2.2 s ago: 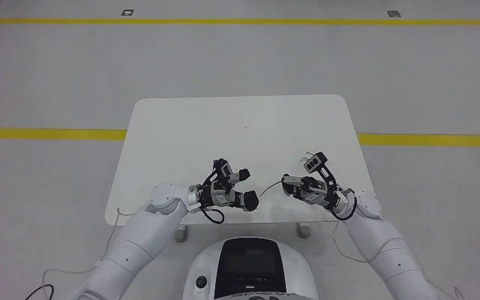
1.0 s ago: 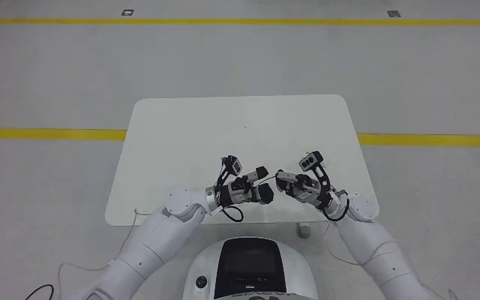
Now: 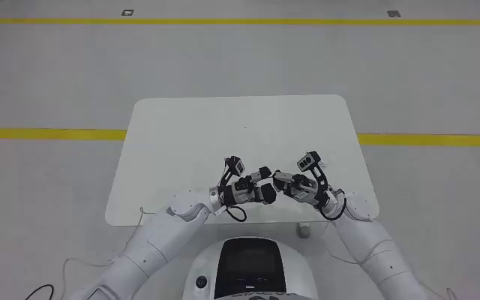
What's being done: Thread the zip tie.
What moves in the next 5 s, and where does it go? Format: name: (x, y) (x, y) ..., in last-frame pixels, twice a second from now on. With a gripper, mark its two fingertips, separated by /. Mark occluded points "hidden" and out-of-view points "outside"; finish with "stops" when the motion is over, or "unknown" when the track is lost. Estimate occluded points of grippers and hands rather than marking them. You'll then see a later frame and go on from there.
robot's left gripper: (274, 194)/(267, 171) (269, 189)/(262, 167) (269, 183)/(266, 170) (270, 182)/(268, 172) (271, 182)/(269, 172) (271, 182)/(271, 178) (272, 181)/(272, 180) (273, 183)/(273, 181) (274, 183)/(274, 183) (270, 179)/(270, 179) (265, 179)/(265, 179)
robot's right gripper: (273, 174)/(273, 175) (274, 179)/(274, 180) (276, 179)/(276, 179) (276, 179)/(276, 179) (275, 178)/(275, 178) (277, 180)/(276, 180) (276, 181)/(276, 181) (275, 182)/(275, 182) (275, 181)/(275, 182) (289, 172)/(277, 191) (294, 170)/(280, 192)

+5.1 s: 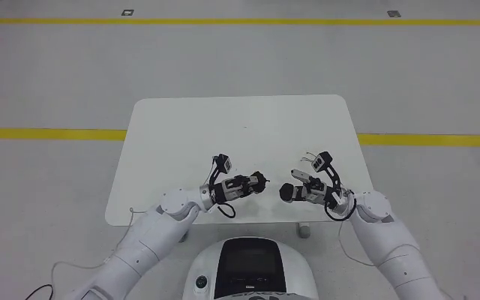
black zip tie: (256, 183) (257, 186) (259, 187) stops
robot's left gripper: (265, 179)/(265, 179) (266, 182)/(266, 182) (268, 184)/(268, 184) (270, 187)/(270, 186) (271, 187)/(271, 187) (271, 187)/(271, 187) (269, 193)/(270, 180) (269, 194)/(269, 180) (271, 191)/(271, 182) stops
robot's right gripper: (294, 170)/(280, 192) (290, 177)/(277, 194) (277, 183)/(273, 189) (274, 186)/(272, 189) (274, 185)/(273, 188) (274, 186)/(274, 186) stops

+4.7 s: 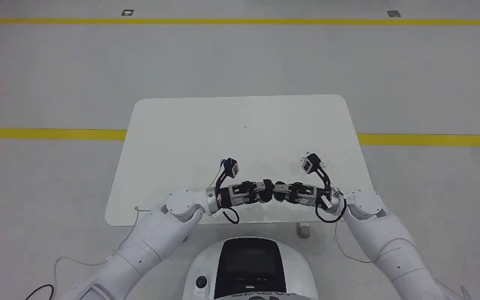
black zip tie: (259, 191) (259, 191) (259, 191) (260, 191) (259, 193) (257, 188) (255, 181) (254, 174) (252, 169) stops
robot's left gripper: (272, 190)/(272, 184) (271, 189)/(271, 185) (272, 189)/(272, 187) (272, 188)/(272, 188) (271, 186)/(271, 186) (270, 188)/(270, 187) (265, 177)/(265, 177) (266, 174)/(267, 174) (259, 164)/(259, 164) stops
robot's right gripper: (272, 188)/(272, 188) (271, 188)/(271, 188) (272, 187)/(272, 188) (272, 187)/(272, 187) (281, 177)/(274, 189) (291, 171)/(278, 190) (291, 171)/(278, 190) (291, 171)/(278, 190) (291, 171)/(278, 190) (291, 171)/(278, 190) (313, 159)/(300, 175)

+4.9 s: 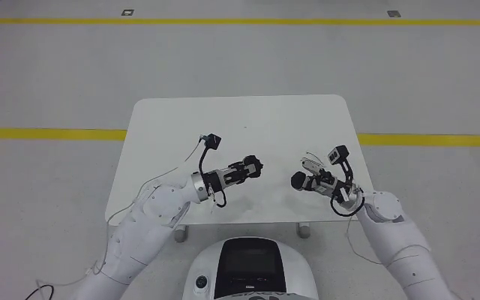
robot's right gripper: (305, 161)/(291, 179) (305, 154)/(317, 161) (305, 154)/(317, 161) (311, 152)/(334, 146) (308, 152)/(334, 144) (308, 160)/(336, 140) (303, 165)/(330, 145) (301, 167)/(327, 146) (307, 165)/(326, 149) (311, 159)/(312, 159) (308, 165)/(308, 164)

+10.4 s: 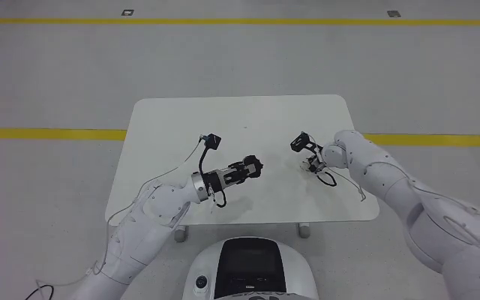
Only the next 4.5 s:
black zip tie: (313, 167) (312, 164) (311, 157) (311, 149) (301, 136) (296, 138) (307, 139) (318, 141) (321, 145) (311, 154)
robot's right gripper: (309, 168)/(310, 167) (309, 164)/(309, 163) (308, 155)/(309, 155) (311, 150)/(312, 149) (295, 132)/(295, 132) (293, 135)/(293, 134) (307, 131)/(307, 131) (325, 138)/(325, 138) (322, 138)/(322, 138) (316, 159)/(316, 158)

